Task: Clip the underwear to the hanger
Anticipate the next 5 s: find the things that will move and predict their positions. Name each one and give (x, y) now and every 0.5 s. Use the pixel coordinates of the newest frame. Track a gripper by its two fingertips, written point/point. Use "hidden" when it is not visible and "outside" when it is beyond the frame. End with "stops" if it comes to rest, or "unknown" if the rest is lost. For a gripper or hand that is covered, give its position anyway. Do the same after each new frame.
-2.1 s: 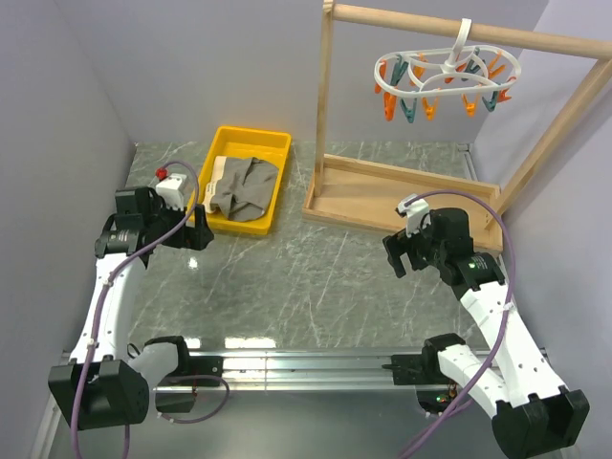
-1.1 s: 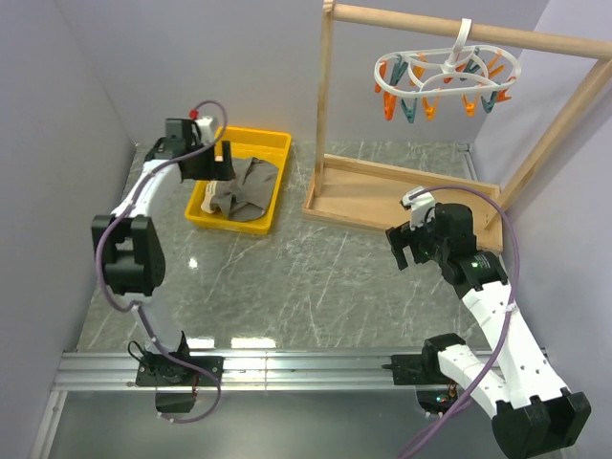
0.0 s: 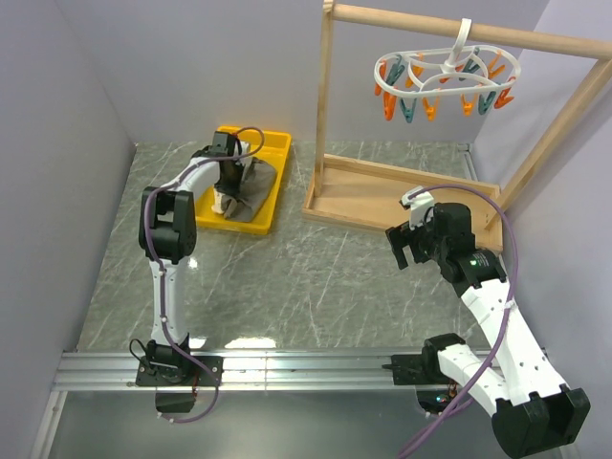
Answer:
grey underwear with beige waistband: (244, 188) (252, 196) (284, 227) (301, 305) (306, 307) (306, 308) (306, 310) (301, 286) (291, 275) (285, 284) (285, 281)
robot's left gripper: (234, 196)/(235, 196) (239, 167)/(239, 167) (280, 222)/(280, 222) (288, 290)/(289, 306) (258, 255)/(266, 275) (256, 276)/(267, 286) (271, 294)/(271, 294) (281, 239)/(281, 239) (266, 278)/(266, 278) (257, 288)/(257, 292) (243, 270)/(248, 281)
robot's right gripper: (394, 249)/(424, 233) (395, 249)/(424, 233) (400, 250)/(430, 234) (395, 264)/(421, 248) (361, 275)/(381, 257) (323, 302)/(332, 278) (326, 319)/(329, 298) (342, 285)/(354, 262) (332, 271)/(345, 257) (302, 254)/(316, 243) (297, 260)/(302, 256)

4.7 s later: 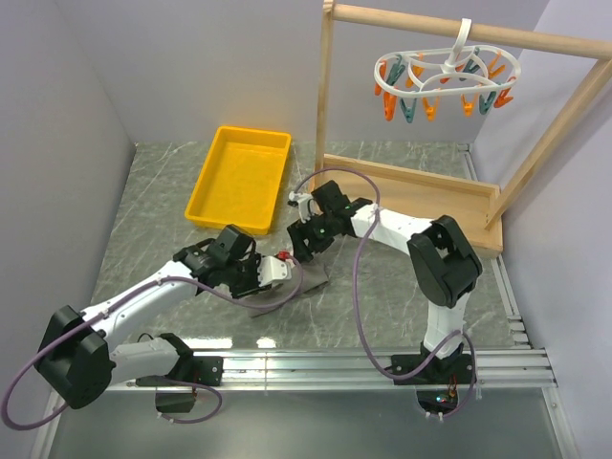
grey underwear with beige waistband: (285, 284) (286, 278) (320, 270) (327, 273) (327, 273) (326, 273) (324, 270) (329, 248) (313, 281) (304, 292) (302, 295)
robot's left gripper: (256, 283)/(257, 292) (240, 262)/(246, 272) (257, 262)/(263, 271) (279, 267)/(284, 271) (292, 272)/(297, 274) (290, 270)/(297, 274) (294, 268)/(294, 268) (289, 222)/(289, 222) (263, 249)/(263, 249) (273, 249)/(277, 253) (254, 250)/(268, 258)
robot's right gripper: (295, 262)/(308, 251) (306, 253)/(306, 253) (331, 255)/(331, 255) (349, 272)/(349, 272) (349, 271)/(349, 271) (350, 272)/(350, 272) (350, 274)/(350, 274) (355, 242)/(355, 242) (358, 276)/(358, 276) (354, 274)/(372, 255) (349, 274)/(361, 265)

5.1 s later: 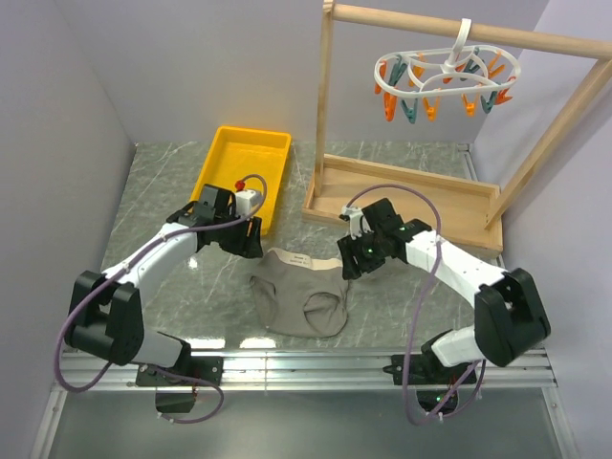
grey underwear with beige waistband: (302, 295) (302, 294) (305, 287) (305, 299) (305, 302) (305, 302) (306, 302) (311, 301) (311, 298) (306, 269) (296, 278)
robot's left gripper: (248, 249)/(263, 255) (262, 252)/(272, 254) (269, 251)/(269, 251) (253, 306)/(253, 309) (249, 279)/(251, 301) (254, 276)/(254, 298) (256, 275)/(254, 296) (270, 278)/(265, 299) (273, 285)/(271, 292) (260, 242)/(260, 242) (239, 261)/(239, 261)
robot's right gripper: (344, 276)/(357, 269) (347, 274)/(352, 273) (347, 259)/(347, 259) (352, 314)/(351, 304) (356, 304)/(359, 283) (345, 304)/(349, 284) (342, 293)/(342, 293) (352, 301)/(352, 301) (351, 301)/(351, 301) (353, 272)/(353, 272) (349, 292)/(349, 292)

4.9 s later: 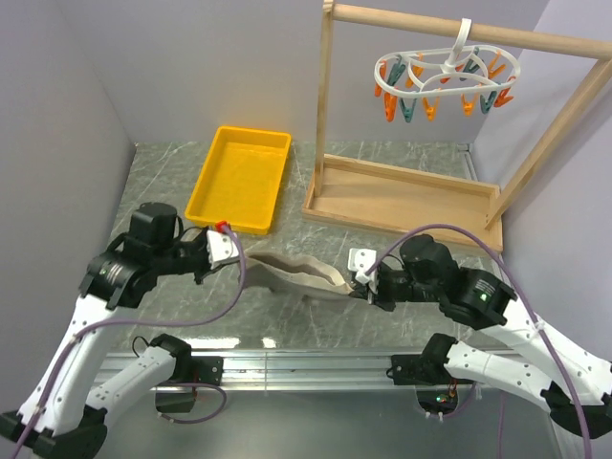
grey underwear with beige waistband: (295, 275) (311, 297) (313, 295) (313, 295) (313, 288) (316, 284) stops
robot's left gripper: (240, 259)/(240, 259) (262, 260)/(262, 260) (264, 236)/(276, 253) (271, 238)/(277, 245) (281, 255)/(285, 259) (269, 229)/(282, 240) (298, 186)/(312, 210) (363, 133)/(377, 154) (385, 118)/(393, 135) (393, 115)/(396, 125) (394, 105)/(398, 117)
robot's right gripper: (349, 291)/(349, 291) (362, 286)/(362, 286) (362, 280)/(371, 262) (359, 266)/(361, 261) (353, 278)/(355, 275) (352, 259)/(362, 246) (364, 206)/(392, 190) (407, 136)/(439, 134) (408, 118)/(435, 117) (403, 114)/(428, 113) (401, 113)/(425, 114)

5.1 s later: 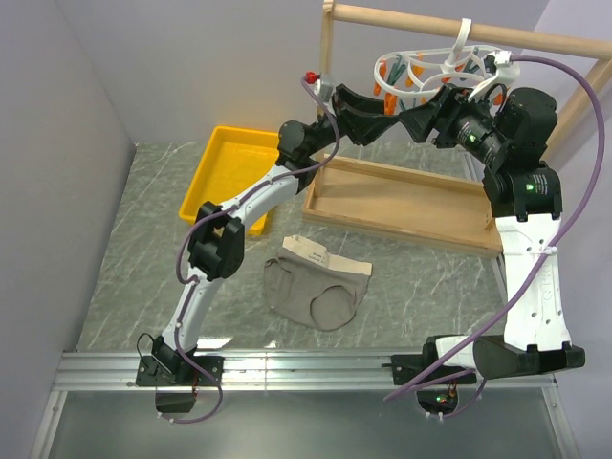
robot's left gripper: (394, 106)/(398, 117) (395, 116)/(396, 118) (393, 114)/(395, 116) (398, 120)/(400, 123) (397, 120)/(399, 123) (400, 123)/(402, 126) (398, 127)/(401, 130) (397, 128)/(402, 134) (397, 127)/(406, 138) (406, 123)/(408, 126) (406, 125)/(408, 128)
robot's right gripper: (401, 113)/(425, 114) (405, 112)/(425, 113) (399, 108)/(414, 111) (406, 103)/(419, 108) (397, 118)/(410, 123) (402, 115)/(412, 119) (406, 116)/(411, 118) (409, 119)/(409, 119) (406, 120)/(406, 120) (406, 116)/(422, 120) (395, 119)/(418, 122)

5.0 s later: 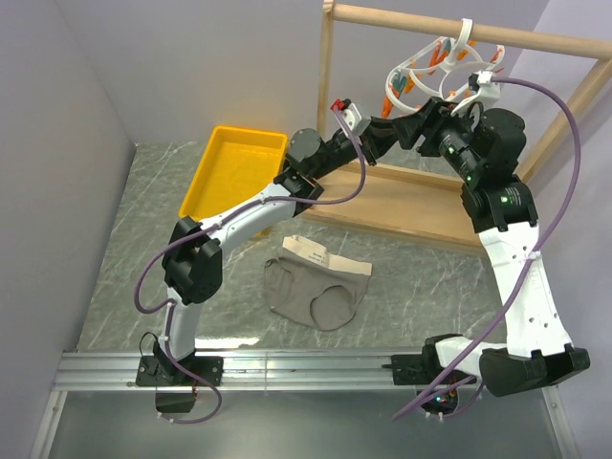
grey underwear with beige waistband: (317, 283) (317, 283) (317, 283) (317, 283) (317, 283) (317, 283) (322, 277) (333, 255) (356, 215) (368, 197) (378, 188)
robot's left gripper: (406, 125)/(408, 128) (407, 128)/(409, 131) (401, 130)/(409, 145) (325, 180)/(339, 196) (281, 238)/(300, 243) (281, 251)/(300, 256) (305, 247)/(305, 247) (333, 220)/(333, 220) (355, 180)/(355, 180) (371, 164)/(371, 164) (382, 153)/(382, 153)
robot's right gripper: (395, 119)/(418, 122) (395, 119)/(407, 121) (403, 117)/(404, 117) (402, 117)/(405, 118) (403, 118)/(406, 118) stops

